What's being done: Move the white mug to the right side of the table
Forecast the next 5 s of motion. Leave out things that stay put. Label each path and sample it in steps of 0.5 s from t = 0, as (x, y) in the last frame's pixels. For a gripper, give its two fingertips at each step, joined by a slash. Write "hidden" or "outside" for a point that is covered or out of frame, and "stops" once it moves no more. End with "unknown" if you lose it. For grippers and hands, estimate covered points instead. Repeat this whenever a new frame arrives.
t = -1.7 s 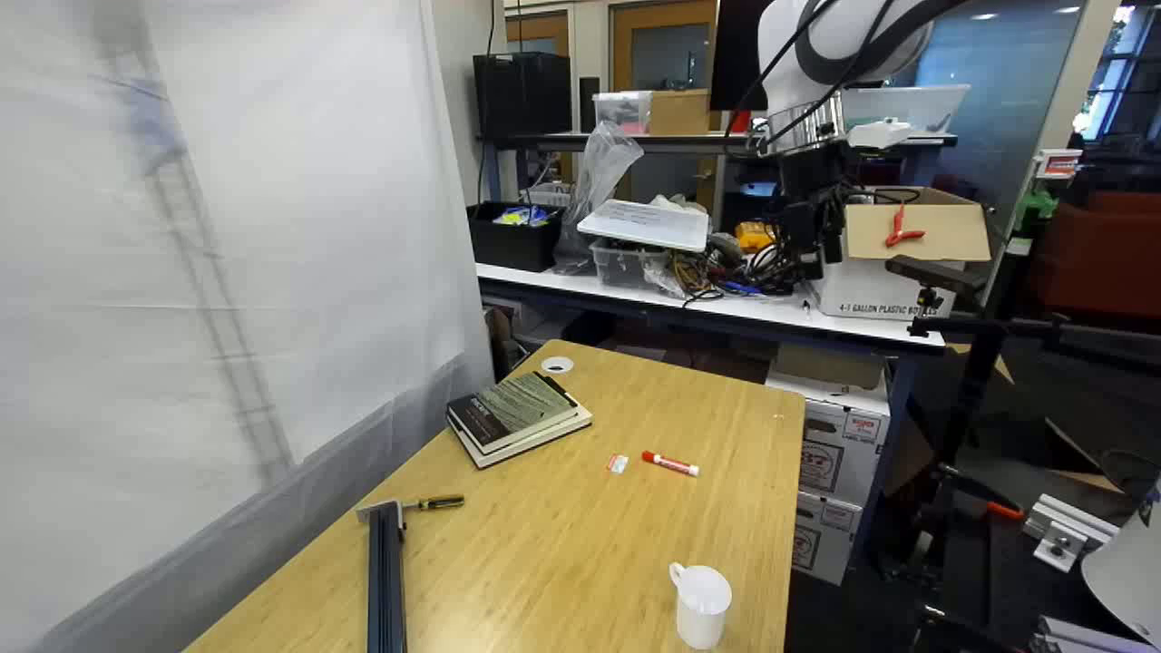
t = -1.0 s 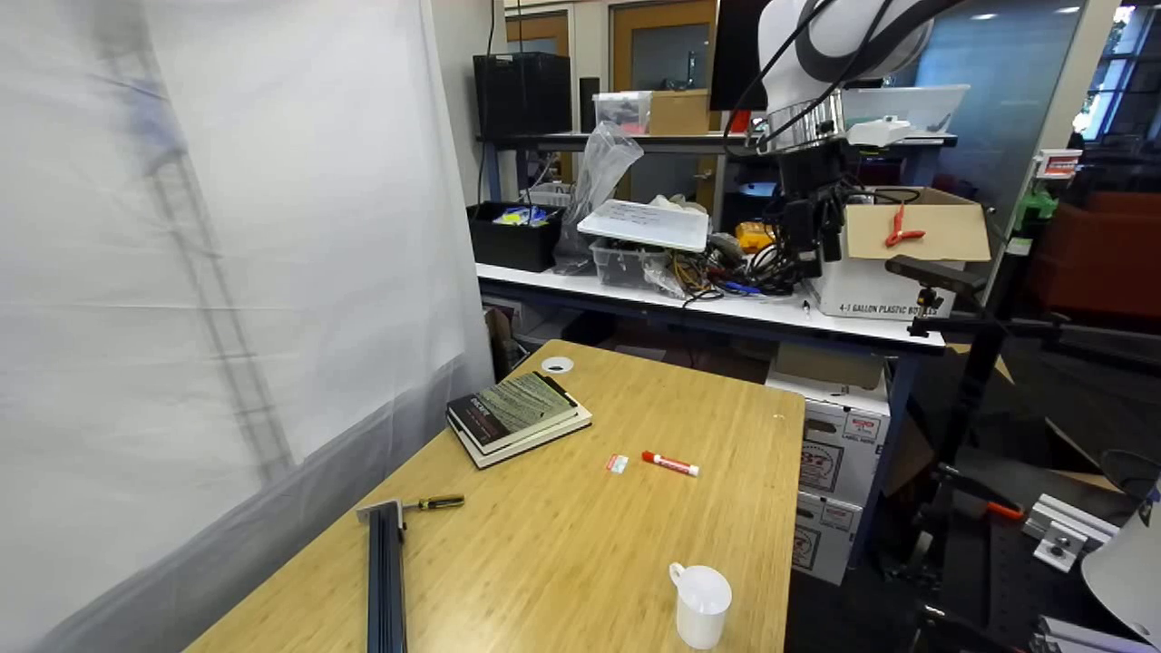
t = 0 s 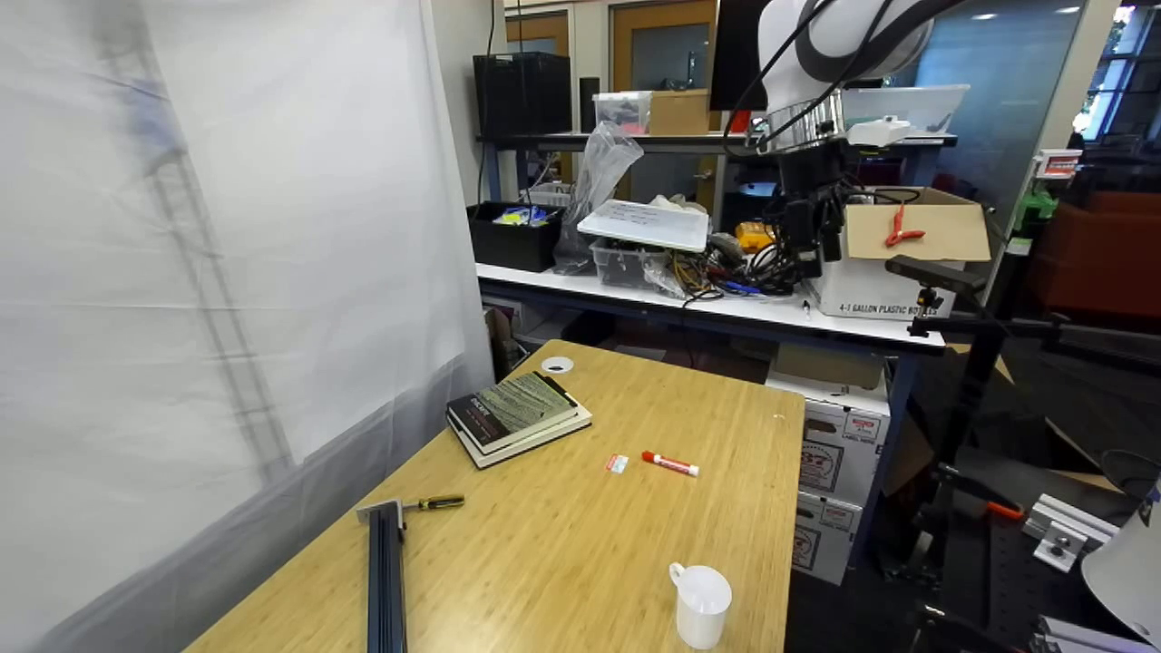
gripper: (831, 260)/(814, 275) (831, 260)/(814, 275) (831, 260)/(814, 275) (831, 260)/(814, 275) (831, 263)/(815, 279) (824, 304)/(811, 325) (818, 337)/(806, 362) (809, 368)/(799, 396) (792, 389)/(785, 419) (764, 397)/(760, 430) (741, 430)/(735, 467)

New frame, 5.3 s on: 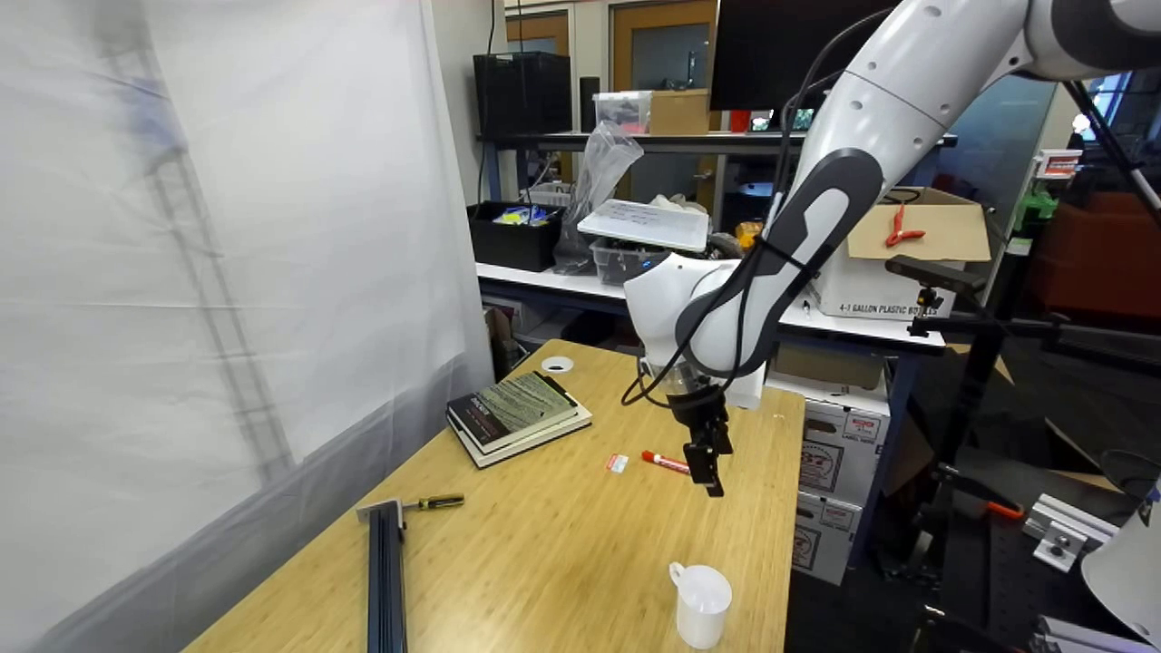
gripper: (724, 453)/(717, 491) (706, 458)/(697, 497) (707, 458)/(698, 498) (730, 472)/(726, 513) (735, 476)/(740, 518) (713, 495)/(723, 540) (690, 504)/(698, 551) (694, 520)/(704, 567) (681, 518)/(690, 565) (686, 520)/(696, 566) (695, 525)/(706, 571)

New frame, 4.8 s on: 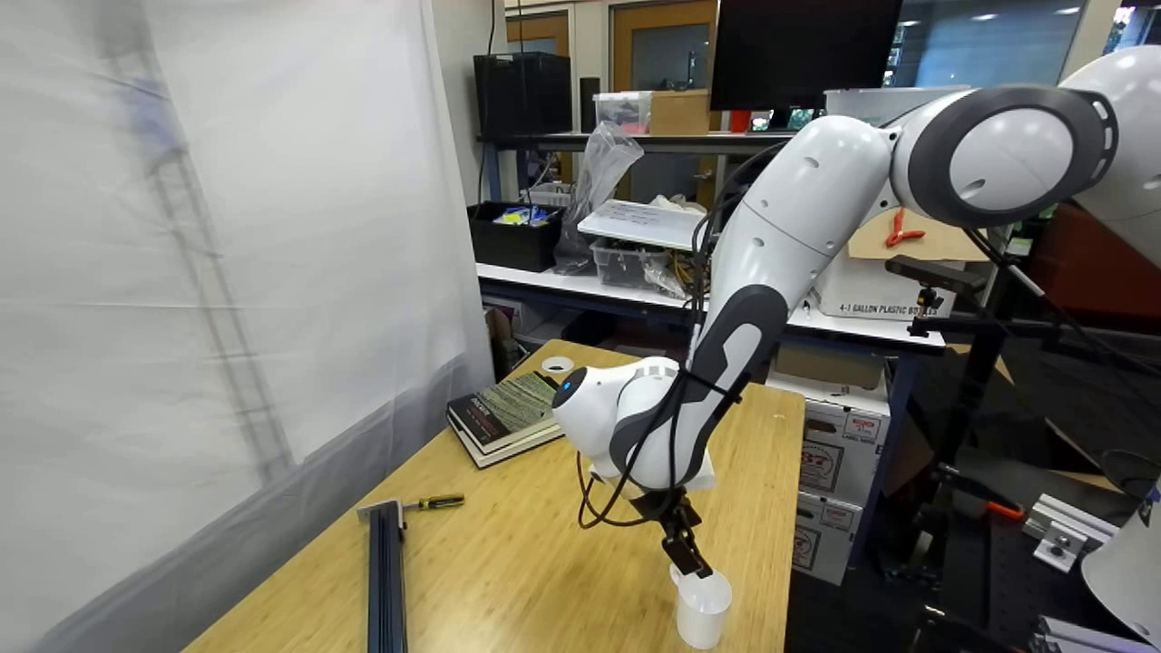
white mug: (702, 606) (702, 606) (702, 606) (702, 606) (700, 605) (695, 602) (691, 600) (680, 597) (654, 581) (615, 537) (635, 521)
gripper: (694, 524)/(705, 570) (695, 526)/(706, 571) (695, 526)/(706, 571) (695, 526)/(706, 571) (692, 534)/(705, 581) (676, 552)/(690, 602) (673, 567)/(681, 594) (674, 577)/(674, 579) (649, 559)/(649, 561) (611, 514)/(611, 516) (652, 535)/(652, 536)

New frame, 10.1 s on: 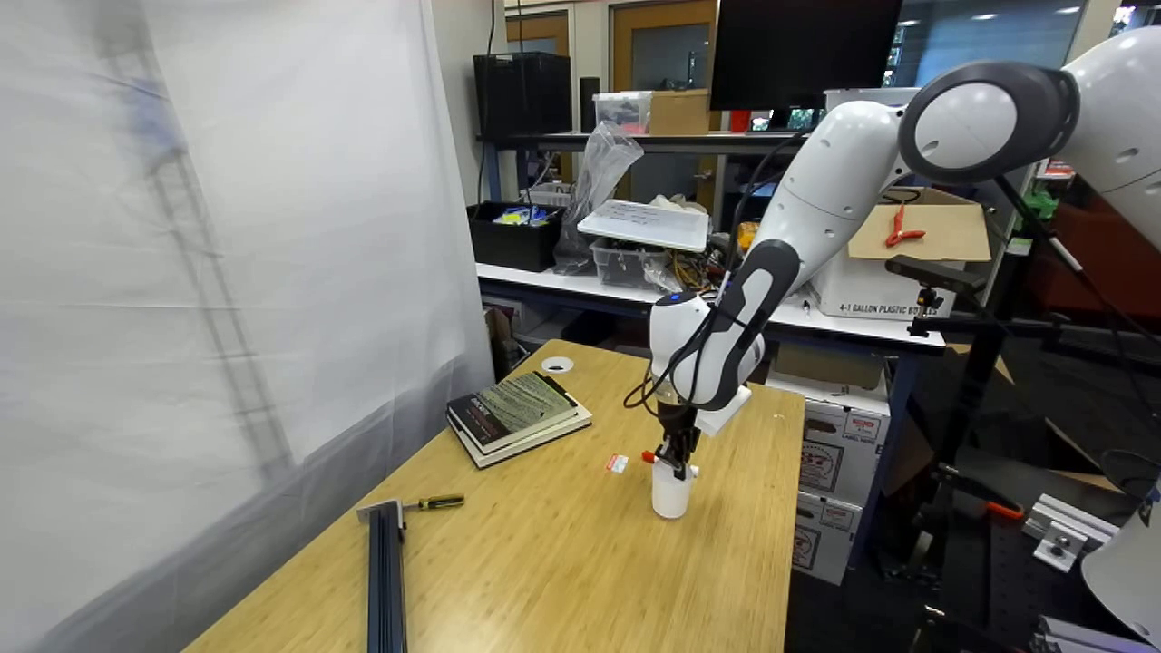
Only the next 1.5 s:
gripper: (681, 475)/(680, 476) (686, 469)/(675, 482) (692, 463)/(671, 488) (674, 442)/(652, 468)

